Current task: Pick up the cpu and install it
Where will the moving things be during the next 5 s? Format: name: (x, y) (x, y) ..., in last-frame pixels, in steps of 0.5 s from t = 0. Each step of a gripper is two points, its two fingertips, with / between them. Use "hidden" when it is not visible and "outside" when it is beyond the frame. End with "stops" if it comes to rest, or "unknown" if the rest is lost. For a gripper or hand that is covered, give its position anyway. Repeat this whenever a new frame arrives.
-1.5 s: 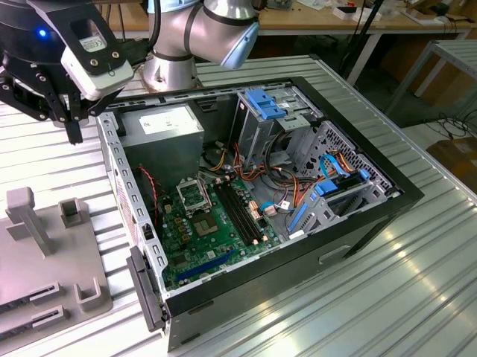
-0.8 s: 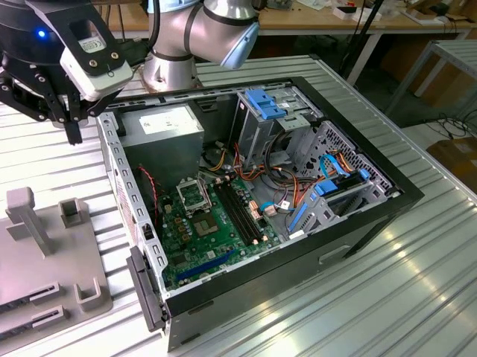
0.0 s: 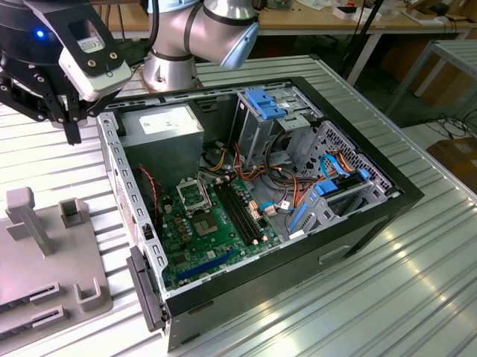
gripper: (75, 139)/(74, 139) (72, 139)/(72, 139) (67, 140)/(67, 140) (57, 142)/(56, 142) (48, 144)/(47, 144) (42, 145)/(42, 145) (36, 146)/(36, 146) (31, 147)/(30, 147) (29, 148)/(28, 148) stops

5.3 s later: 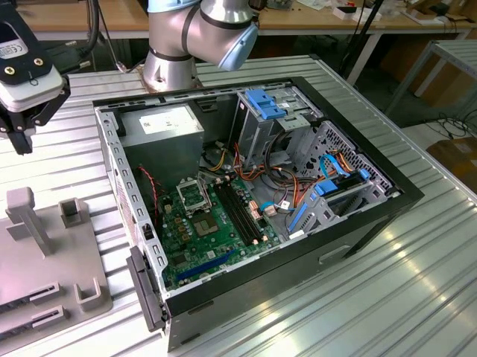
gripper: (25, 148)/(25, 148) (18, 149)/(17, 149) (10, 153)/(9, 153) (1, 157)/(0, 157) outside outside outside outside outside stops

